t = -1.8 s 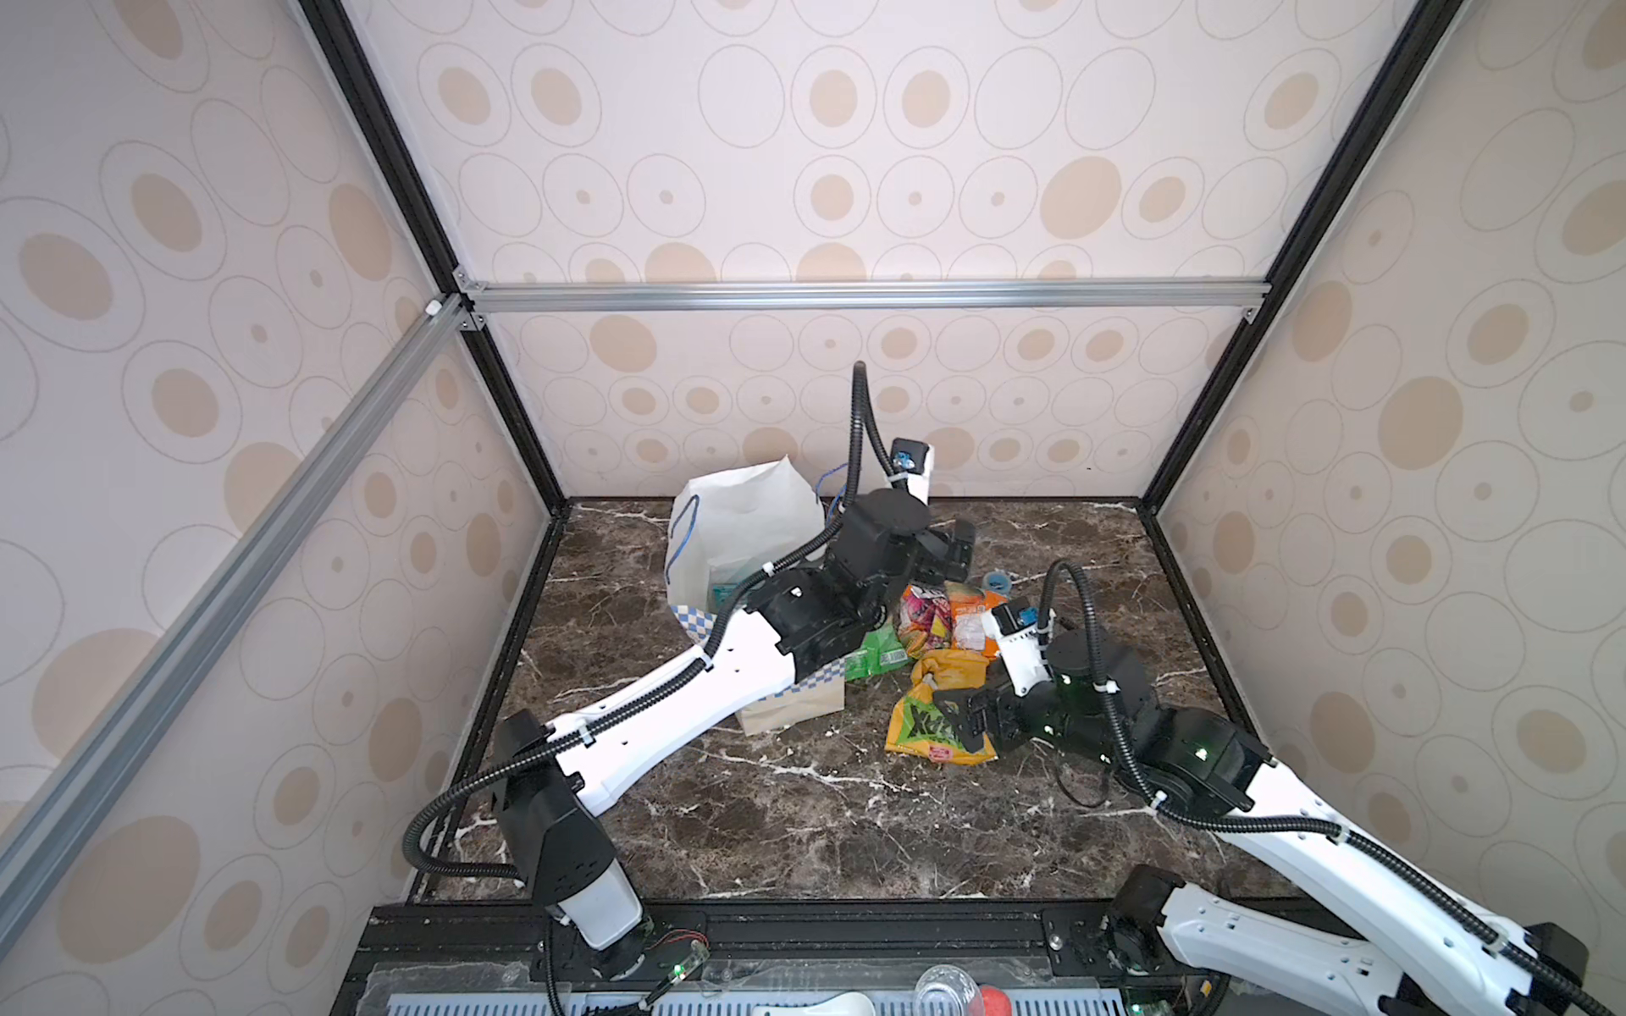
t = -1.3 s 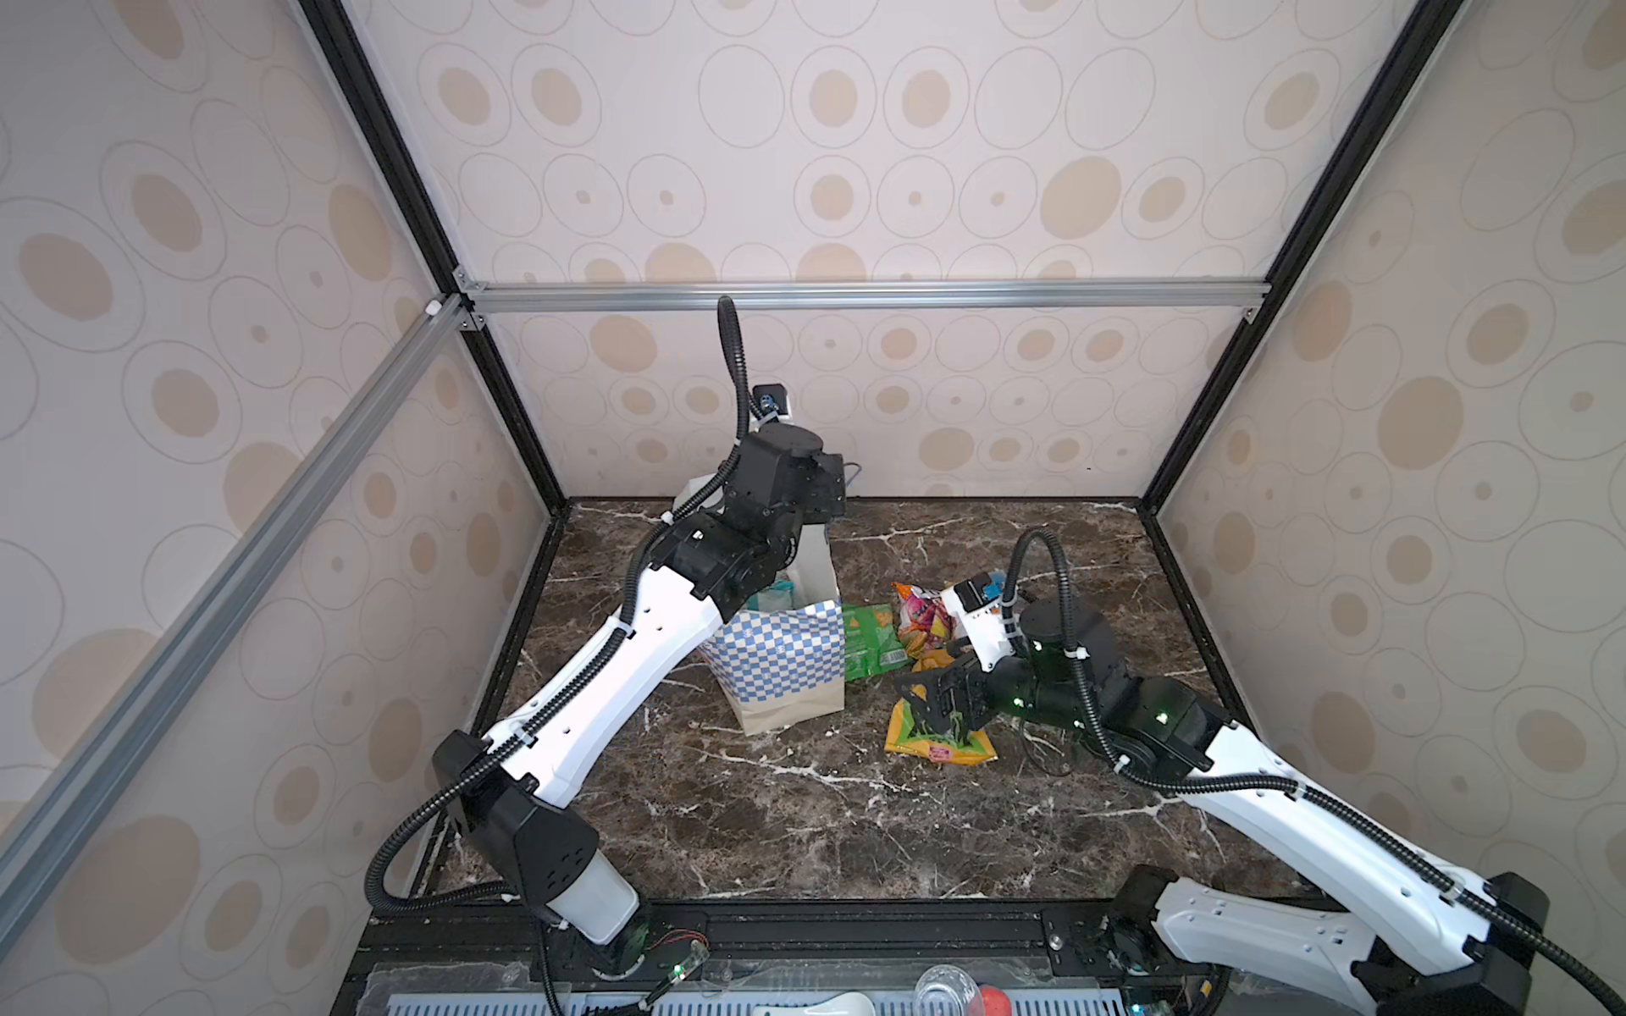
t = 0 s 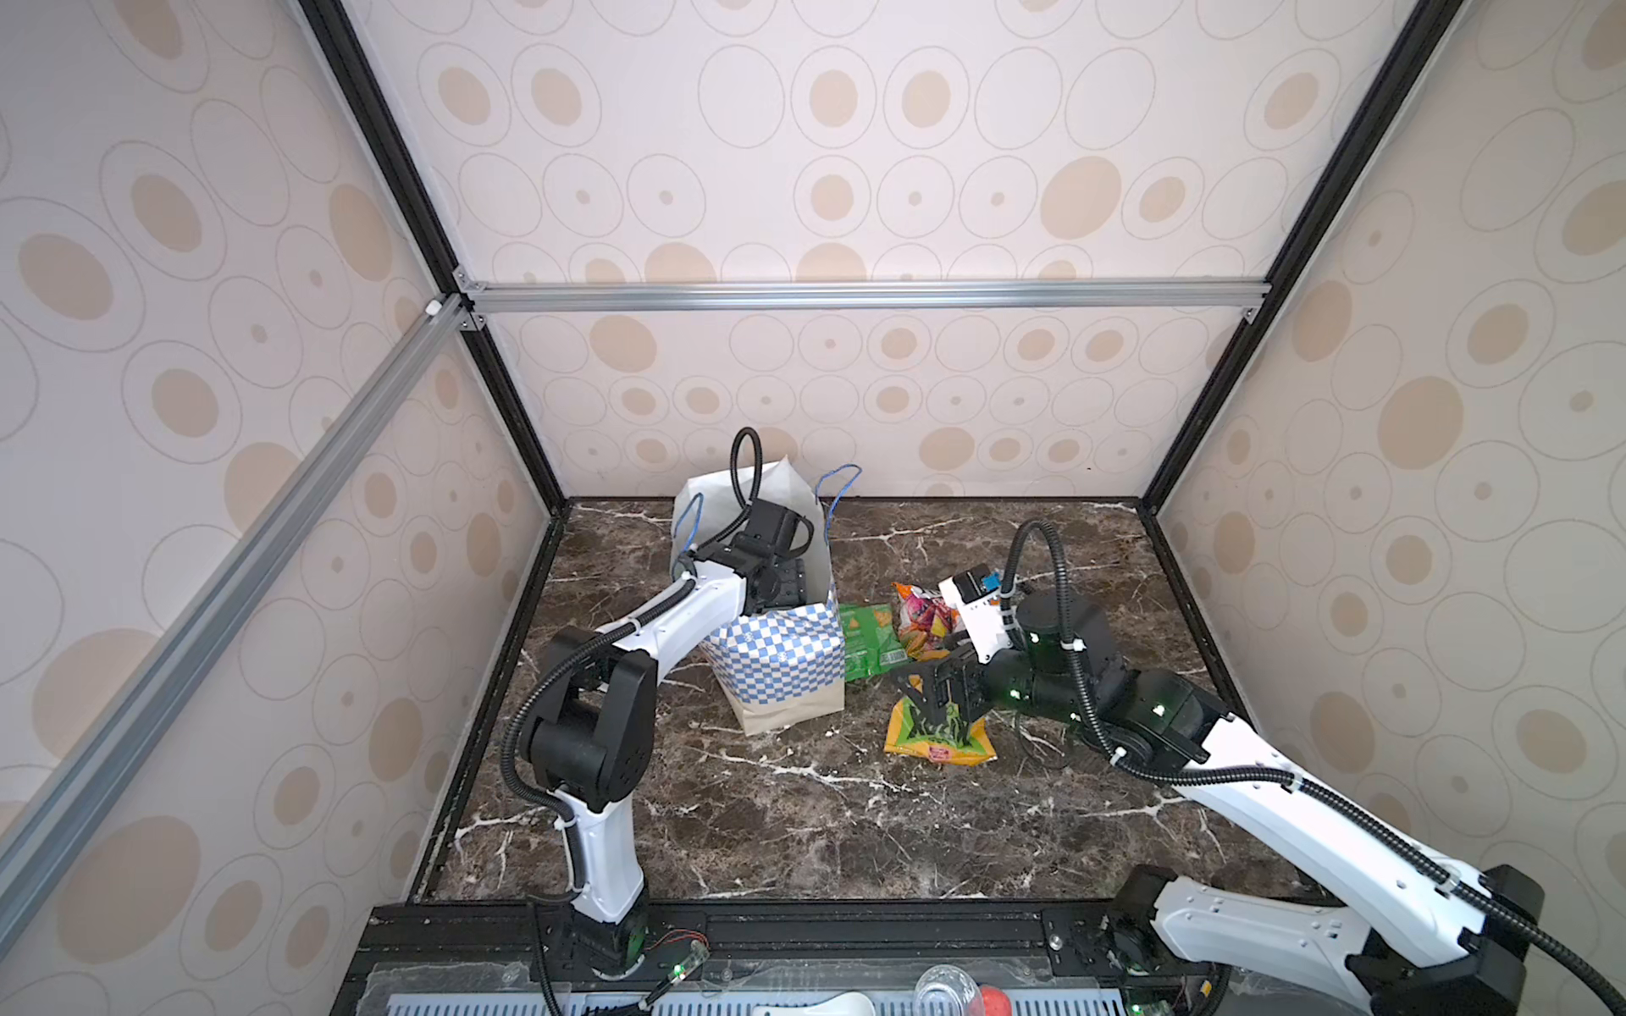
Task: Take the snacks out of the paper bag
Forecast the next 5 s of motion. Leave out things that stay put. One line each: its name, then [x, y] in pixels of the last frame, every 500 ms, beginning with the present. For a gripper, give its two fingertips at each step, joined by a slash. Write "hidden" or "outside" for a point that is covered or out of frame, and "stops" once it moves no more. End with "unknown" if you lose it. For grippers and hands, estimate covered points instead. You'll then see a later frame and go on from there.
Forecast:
robot's left gripper: [746, 590]/[792, 582] [759, 602]/[811, 594] [767, 602]/[793, 598] [780, 596]/[780, 596] [777, 587]/[777, 587] [772, 546]/[772, 546] [773, 514]/[774, 514] [754, 549]/[797, 544] [747, 603]/[797, 600] [748, 635]/[802, 628] [768, 625]/[786, 623]
robot's right gripper: [893, 673]/[943, 642] [885, 664]/[935, 633] [885, 662]/[935, 631] [886, 660]/[936, 629] [885, 656]/[935, 626] [885, 654]/[935, 625] [885, 649]/[935, 620] [895, 645]/[947, 618] [868, 572]/[925, 542] [836, 566]/[891, 532] [839, 565]/[895, 534]

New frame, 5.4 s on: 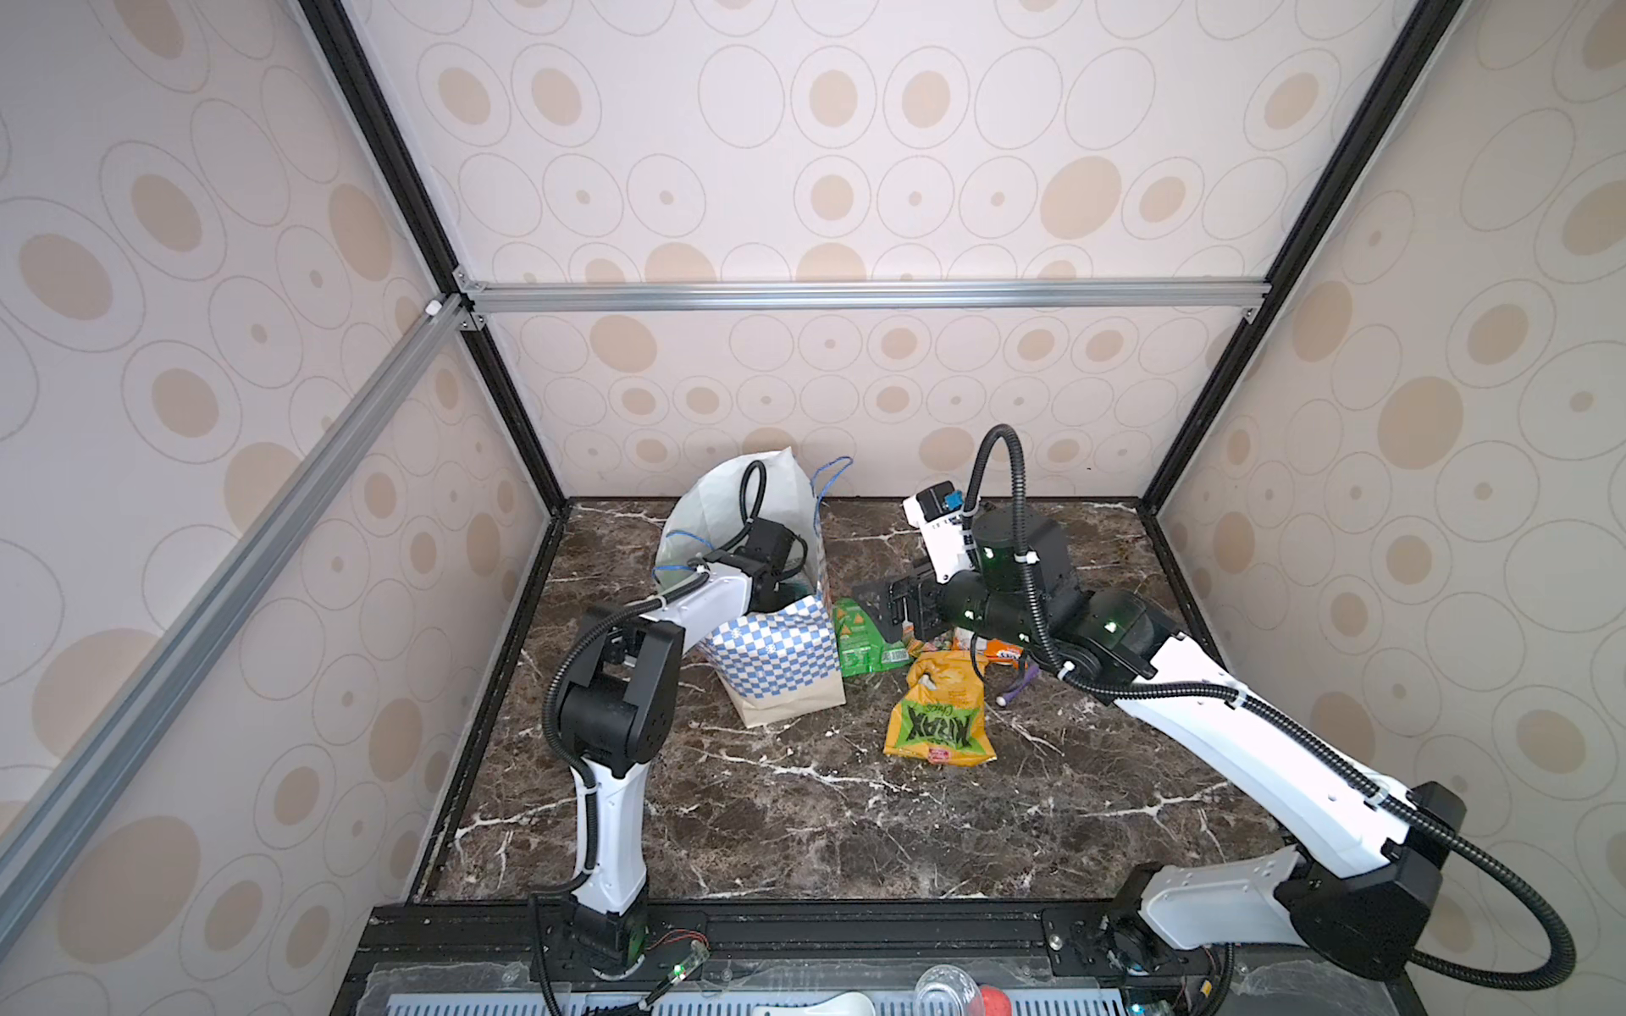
green and white snack packet: hidden hidden [773, 601] [764, 590] [766, 577] [772, 564] [779, 536] [796, 493] [848, 496] [927, 571] [949, 657]
small teal snack packet: hidden hidden hidden [769, 552] [767, 526] [766, 502] [763, 461] [768, 409] [830, 409] [947, 489] [989, 590]
robot's left gripper: [772, 623]/[783, 621] [768, 621]/[777, 620] [760, 592]/[767, 591] [750, 567]/[758, 566] [751, 533]/[759, 532] [756, 518]/[765, 517] [757, 485]/[765, 484] [759, 422]/[768, 421] [813, 416]/[822, 418] [955, 501]/[963, 507] [972, 606]/[978, 613]
robot's right gripper: [855, 592]/[911, 566] [859, 595]/[915, 570] [858, 595]/[915, 570] [856, 596]/[912, 569] [855, 598]/[910, 570] [854, 595]/[909, 568] [854, 595]/[909, 568] [854, 593]/[910, 566] [893, 558]/[956, 542] [989, 517]/[1046, 532] [1050, 530]/[1101, 562]

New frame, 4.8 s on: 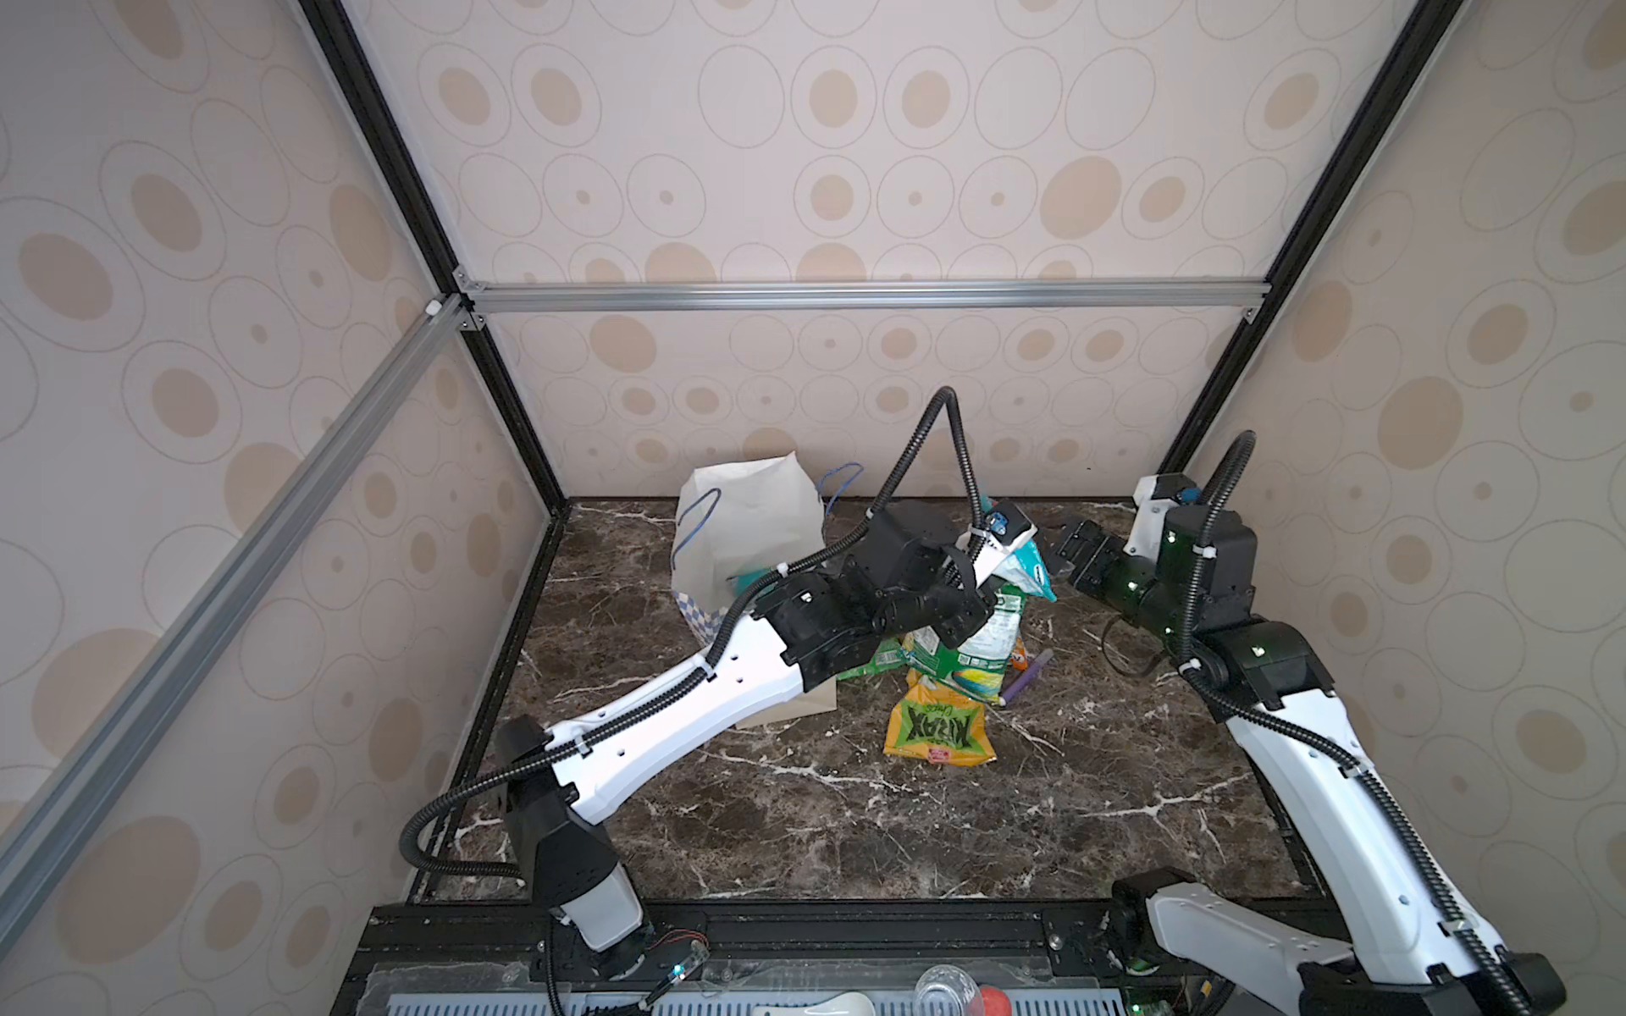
green and white snack packet: [968, 635] [921, 689] [891, 711] [877, 711] stops
small teal snack packet: [1011, 566] [957, 624] [912, 646] [881, 642] stops
robot's left gripper: [995, 570]/[1002, 578] [938, 626]/[945, 631] [883, 647]/[890, 649] [864, 639]/[896, 649] [868, 571]/[931, 586] [796, 469]/[872, 470] [730, 493]/[794, 485] [738, 556]/[797, 551] [747, 590]/[805, 586] [750, 636]/[807, 633] [749, 662]/[807, 662]
robot's right gripper: [1037, 526]/[1090, 554] [1047, 534]/[1097, 566] [1041, 541]/[1090, 574] [1040, 548]/[1089, 581] [1021, 549]/[1069, 576] [954, 550]/[1004, 556] [952, 557]/[1002, 563] stops

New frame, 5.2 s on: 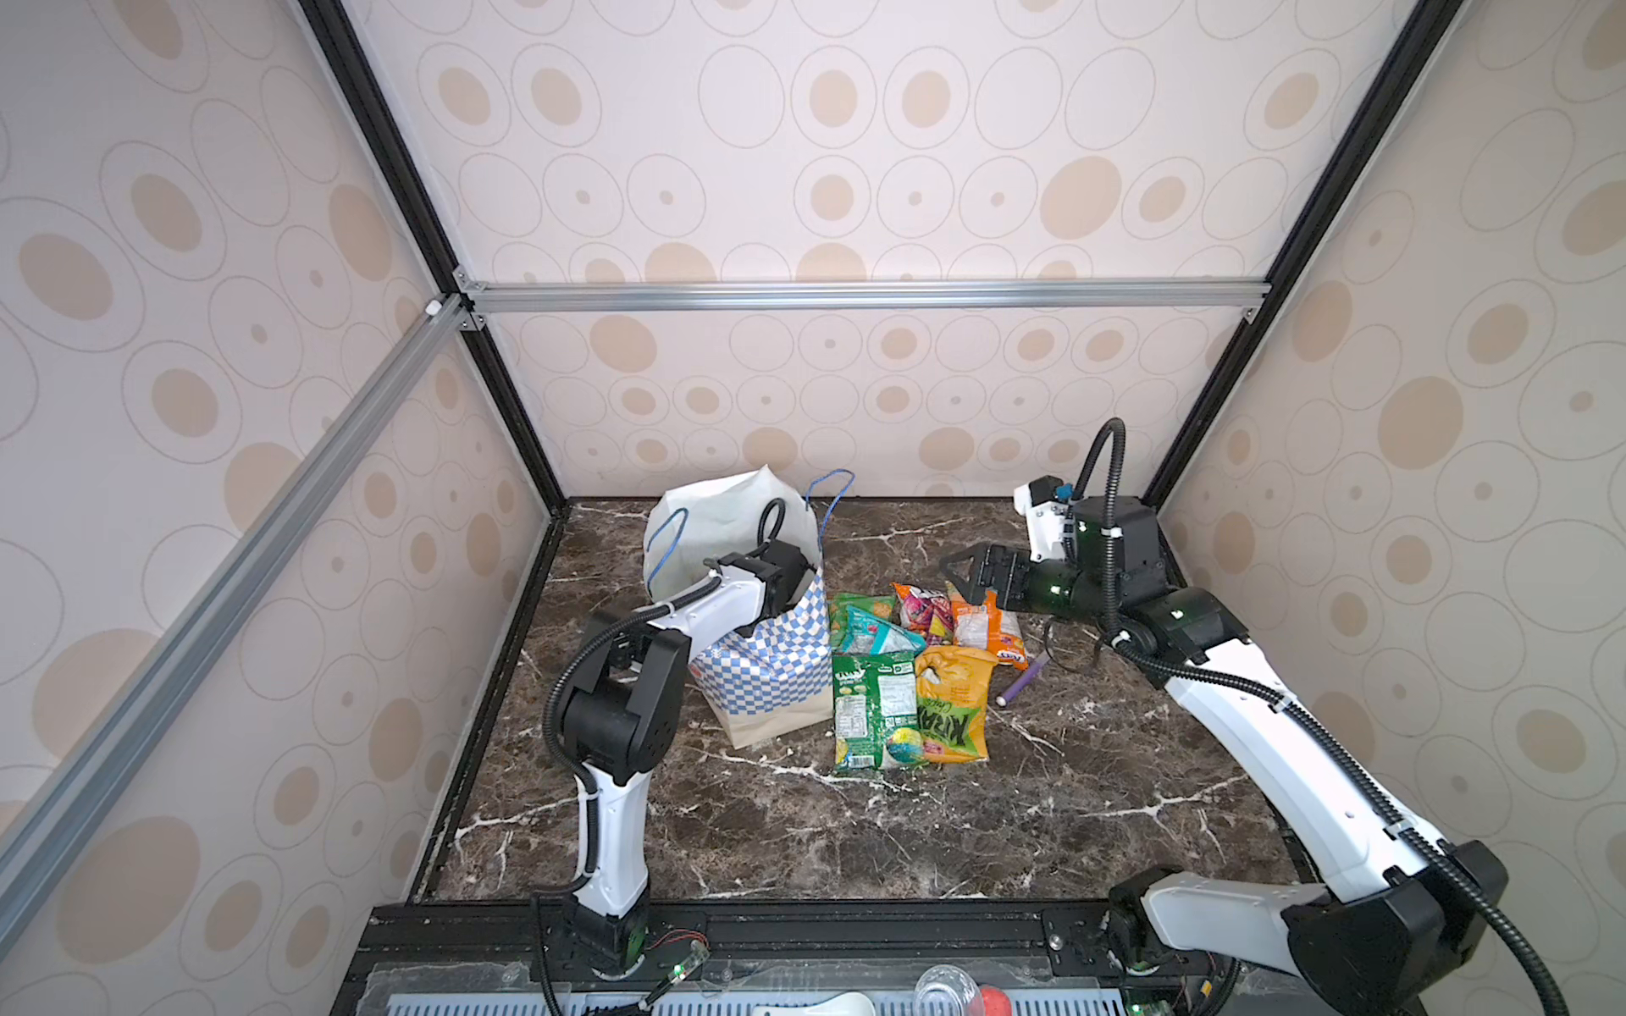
robot's left gripper: [749, 675]/[806, 675] [749, 681]/[791, 681] [764, 674]/[765, 674] [756, 615]/[756, 615] [735, 527]/[735, 527] [716, 578]/[762, 573] [721, 588]/[770, 582] [724, 604]/[773, 599] [742, 599]/[765, 596] [751, 593]/[754, 593] [746, 584]/[749, 584]

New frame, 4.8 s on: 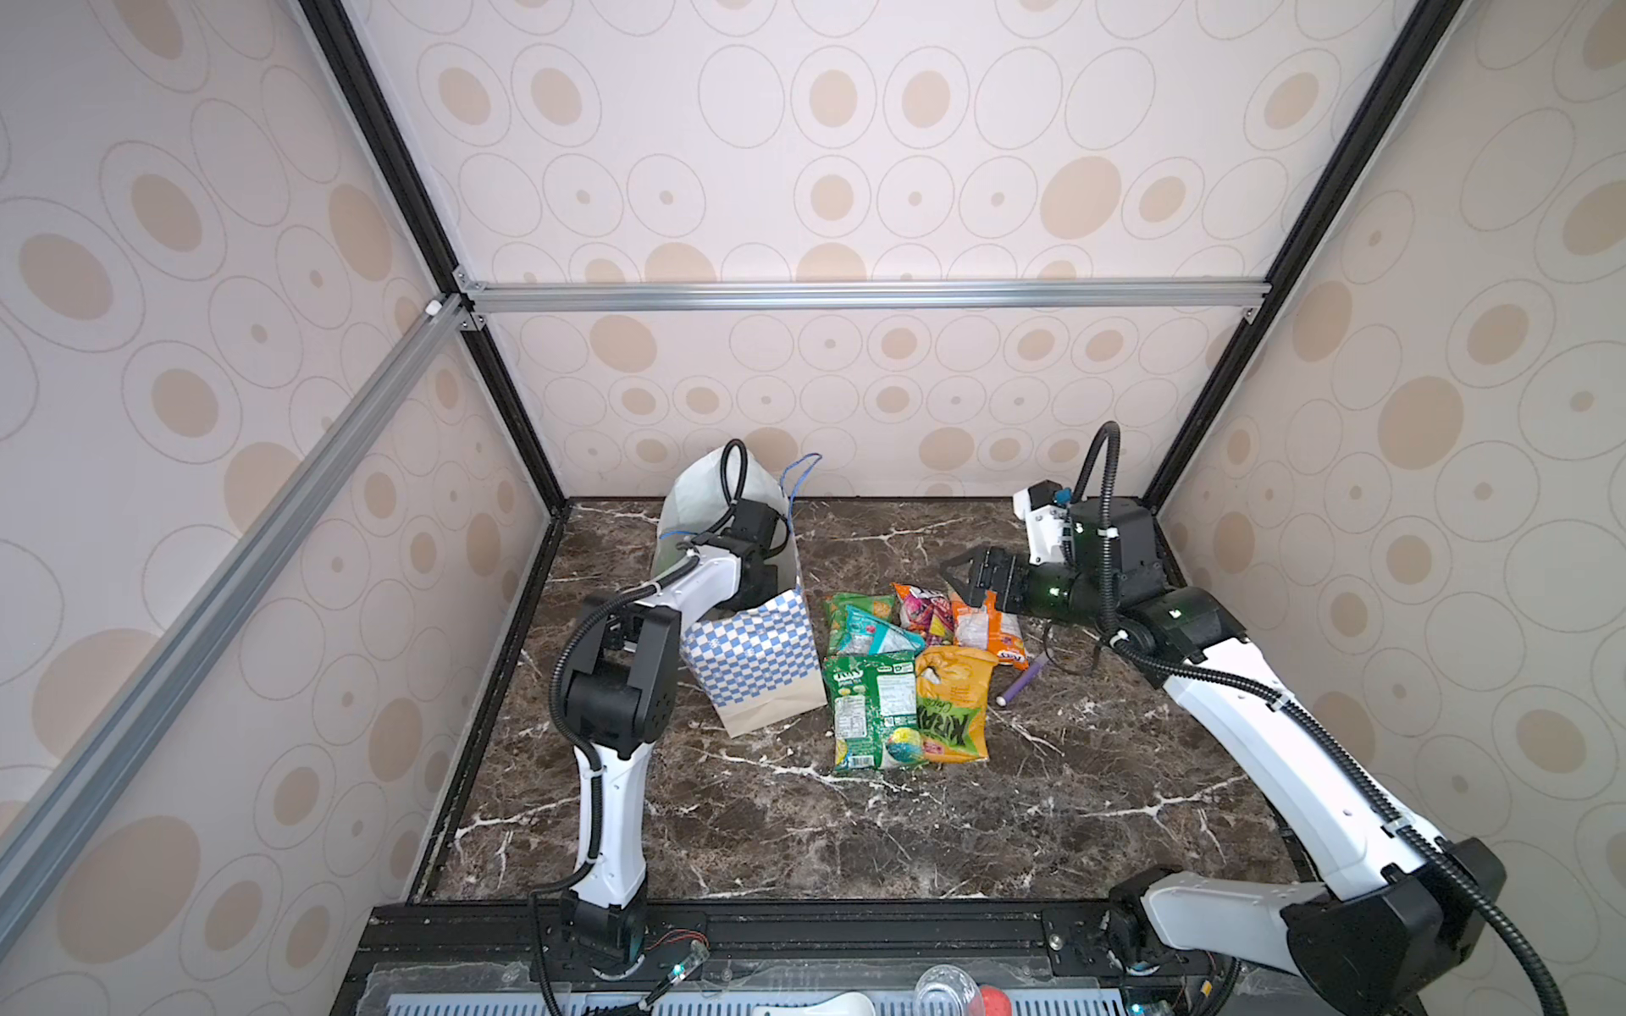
teal and white snack pouch: hidden [742, 549] [739, 532] [741, 497] [763, 440] [838, 418] [1004, 551] [1035, 715] stops
robot's left gripper: [748, 594]/[750, 594] [741, 549]/[744, 549] [733, 506]/[735, 505] [733, 484]/[736, 484] [746, 419]/[748, 419] [839, 385]/[841, 385] [1011, 526]/[1013, 527] [1056, 696]/[1059, 698] [1044, 627]/[1089, 655] [919, 522]/[988, 546] [691, 497]/[762, 488]
robot's right gripper: [942, 568]/[991, 576] [934, 573]/[984, 579] [933, 573]/[983, 579] [934, 573]/[983, 579] [933, 571]/[983, 578] [952, 565]/[1007, 575] [1104, 606]/[1173, 640] [1190, 676]/[1255, 733] [1163, 641]/[1226, 691] [1004, 511]/[1065, 522] [758, 517]/[815, 473]

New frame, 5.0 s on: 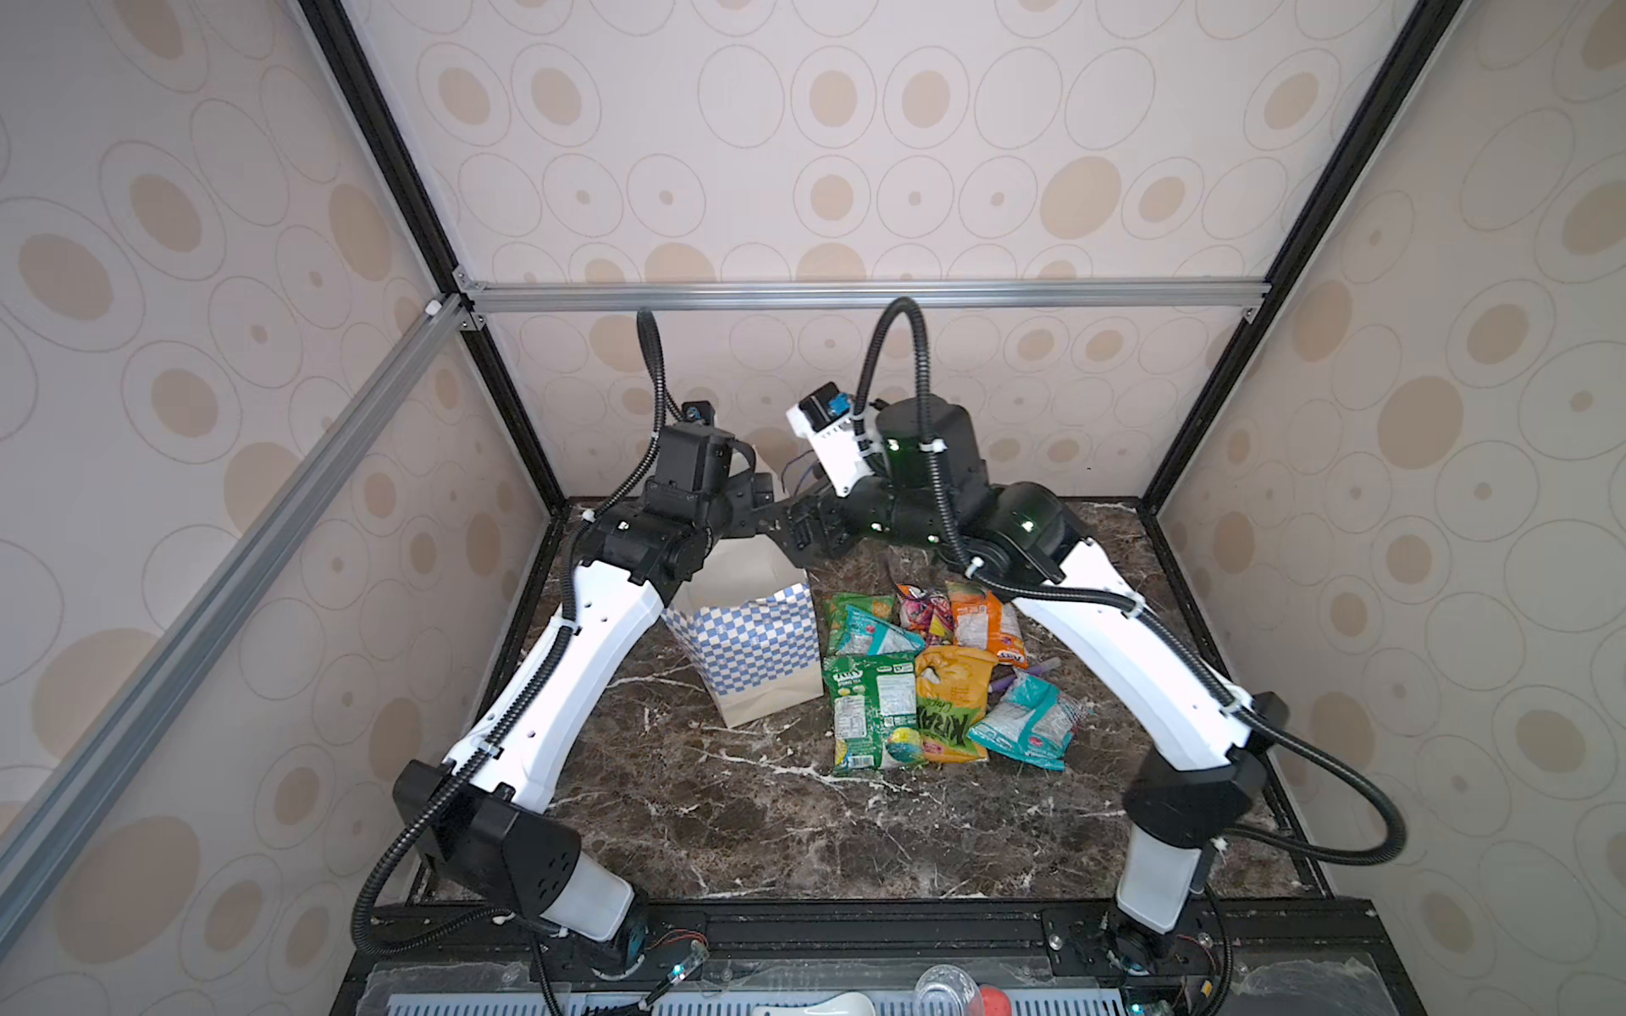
blue checkered paper bag: [734, 587] [721, 593] [718, 566] [701, 541] [732, 526] [704, 544] [709, 546] [724, 552] [724, 545] [717, 561] [747, 555]
orange Fox's candy packet: hidden hidden hidden [681, 599] [719, 571] [681, 602] [694, 602] [705, 604] [713, 600] [714, 584] [769, 613]
robot's left gripper: [692, 497]/[762, 488] [608, 568]/[663, 551] [657, 525]/[658, 524] [649, 478]/[650, 478] [672, 458]/[673, 458] [665, 464]/[665, 464] [675, 467]/[675, 467] [686, 473]/[687, 473] [688, 458]/[689, 459] [697, 443]/[698, 443] [711, 466]/[712, 466]
robot's right gripper: [759, 517]/[816, 473] [704, 576]/[751, 532] [706, 630]/[753, 597] [736, 630]/[784, 597] [713, 614]/[757, 567] [762, 687]/[810, 653] [792, 601]/[845, 570] [681, 489]/[714, 470] [702, 535]/[726, 526] [709, 571]/[736, 563] [720, 572]/[753, 559]

